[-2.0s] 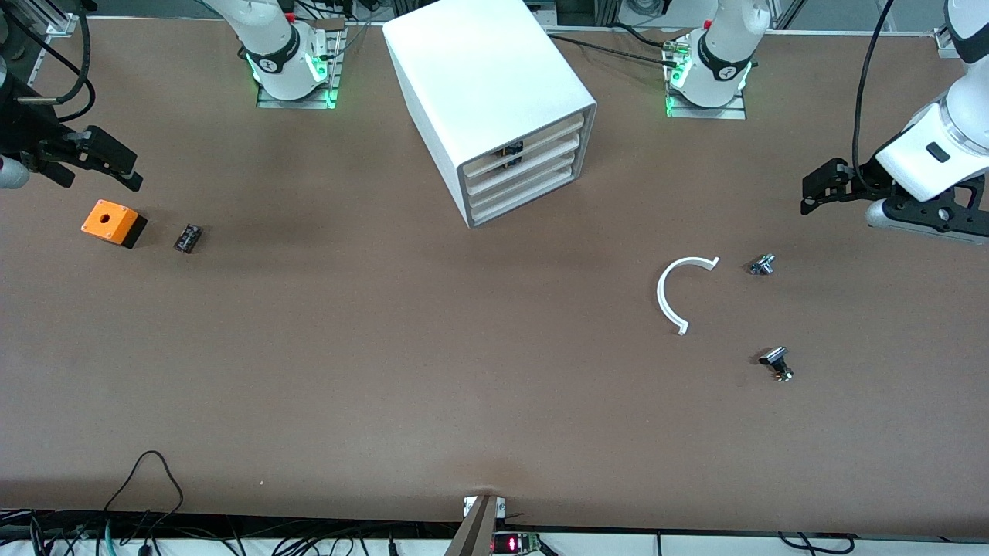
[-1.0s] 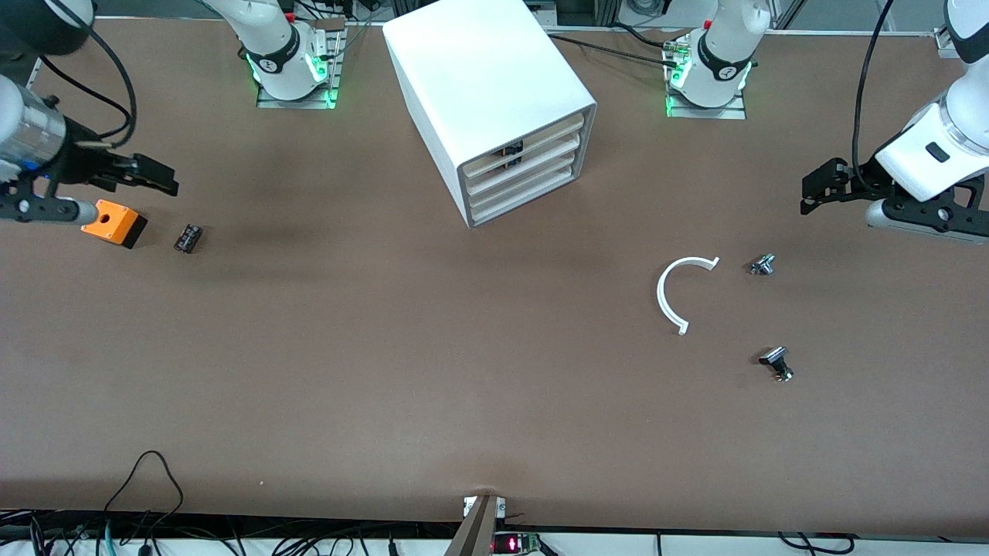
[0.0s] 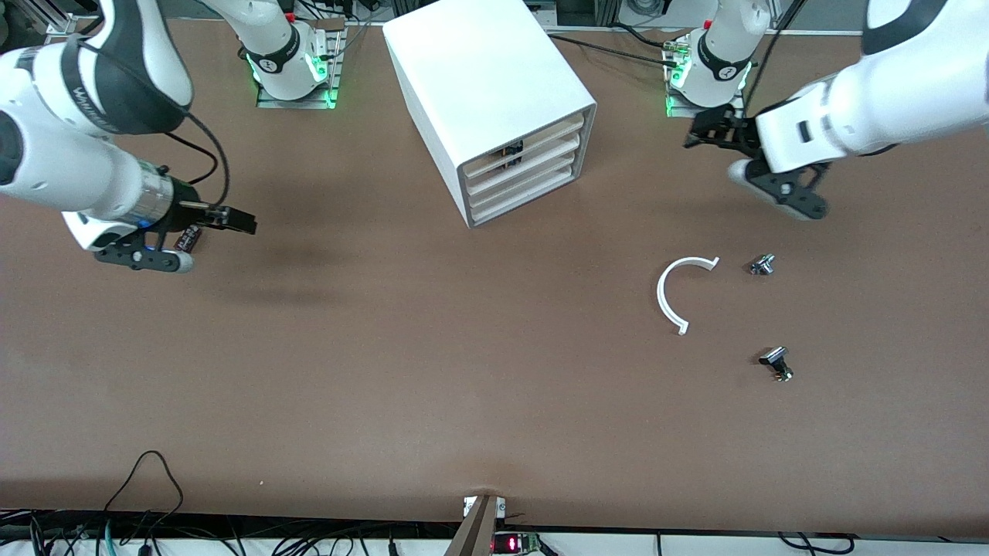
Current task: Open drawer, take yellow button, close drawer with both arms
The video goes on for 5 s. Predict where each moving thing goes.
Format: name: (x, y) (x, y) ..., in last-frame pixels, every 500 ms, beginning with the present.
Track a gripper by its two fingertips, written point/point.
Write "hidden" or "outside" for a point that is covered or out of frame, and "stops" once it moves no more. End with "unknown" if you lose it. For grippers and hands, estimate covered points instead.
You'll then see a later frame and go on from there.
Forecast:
yellow push button with black body: (510, 148) (510, 148) (510, 148) (510, 148) (510, 148) (510, 148) (516, 154) (533, 185) (546, 211) stops
white drawer: (502, 97) (502, 97) (502, 97) (502, 97) (502, 97) (502, 97) (508, 103) (525, 134) (539, 160) stops
robot's left gripper: (686, 143)/(732, 169) (589, 129)/(622, 160) (547, 161)/(566, 194) (547, 143)/(564, 177) (534, 139)/(549, 169) (535, 142)/(539, 151) (545, 147)/(547, 152) (567, 181)/(568, 186) (581, 207)/(583, 213) (587, 189)/(605, 218) (625, 198)/(664, 224)
robot's right gripper: (204, 221)/(252, 229) (239, 217)/(286, 229) (264, 226)/(310, 239) (288, 218)/(333, 235) (303, 215)/(347, 234) (313, 225)/(357, 246) (339, 228)/(380, 254) (390, 228)/(426, 262) (449, 226)/(475, 268) (503, 225)/(521, 268) (543, 208)/(560, 249)

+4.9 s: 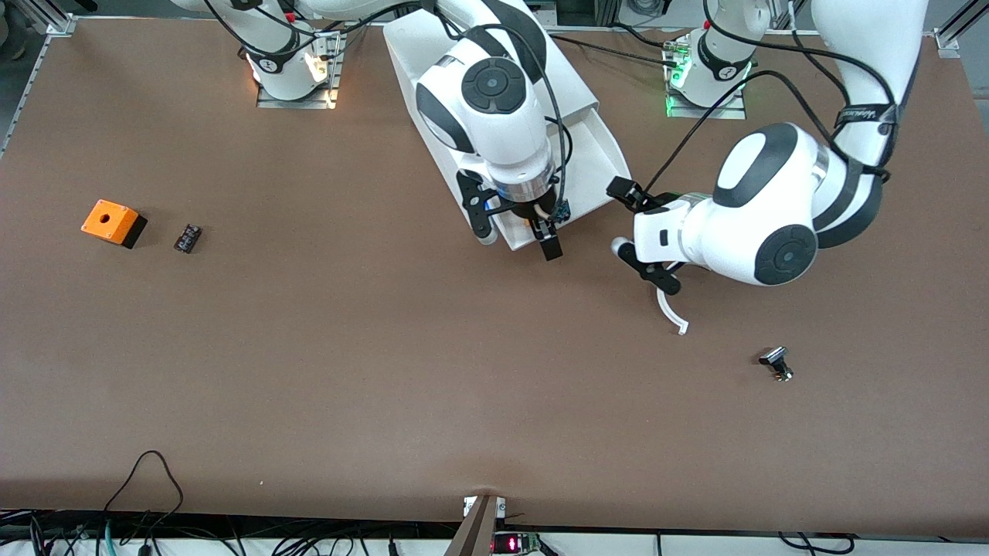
yellow push button with black body: (547, 213) (547, 213) (547, 213) (546, 205) (545, 204) (524, 207) (456, 228) (353, 277) (264, 294) (234, 290) (235, 292)
white drawer: (541, 162) (541, 162) (541, 162) (541, 162) (541, 162) (541, 162) (541, 162) (541, 162) (541, 162) (536, 155) (525, 140)
robot's left gripper: (611, 191)/(646, 219) (639, 209)/(684, 230) (641, 212)/(687, 232) (640, 212)/(686, 231) (639, 211)/(685, 231) (639, 212)/(686, 231) (618, 234)/(667, 243) (588, 259)/(634, 250) (572, 254)/(616, 241) (556, 234)/(600, 219) (538, 216)/(581, 201)
robot's right gripper: (536, 213)/(552, 255) (548, 205)/(565, 244) (548, 202)/(563, 238) (549, 183)/(567, 221) (550, 193)/(559, 210) (547, 191)/(555, 205) (472, 214)/(485, 227) (359, 257)/(376, 266) (258, 272)/(276, 277) (229, 275)/(247, 277) (237, 281)/(252, 282)

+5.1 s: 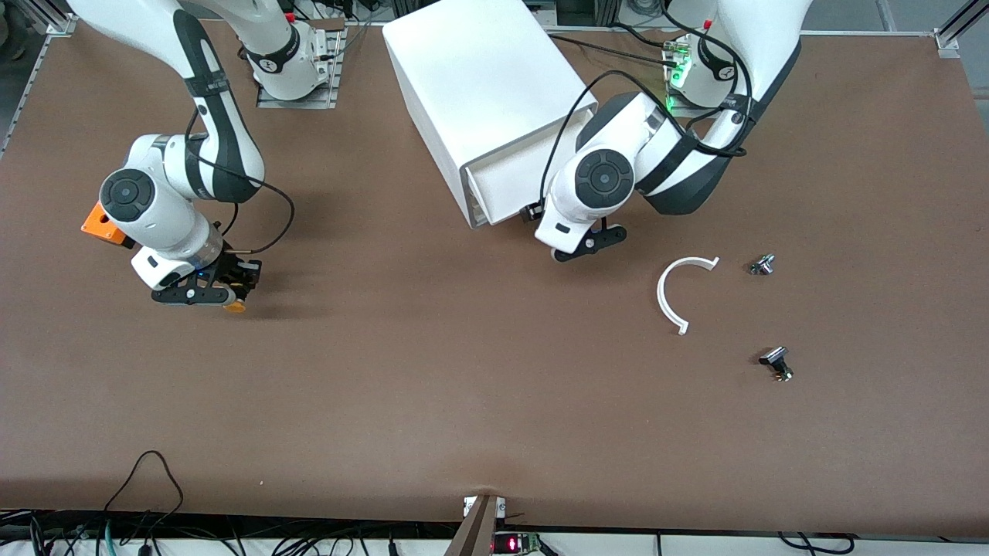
white drawer: (522, 136) (508, 112) (504, 101) stops
robot's left gripper: (534, 212)/(577, 197) (517, 190)/(559, 173) (511, 176)/(553, 160) (507, 166)/(549, 151) (514, 173)/(556, 158) (579, 217)/(628, 207) (676, 231)/(734, 237) (796, 200)/(861, 210) (796, 176)/(860, 184) (791, 178)/(855, 188) (788, 180)/(853, 189)
robot's right gripper: (234, 285)/(249, 285) (229, 291)/(244, 292) (209, 294)/(251, 295) (193, 291)/(238, 291) (142, 252)/(196, 249) (95, 207)/(156, 207) (100, 200)/(159, 206) (69, 199)/(133, 205) (72, 199)/(137, 201) (64, 199)/(131, 202) (58, 198)/(126, 200)

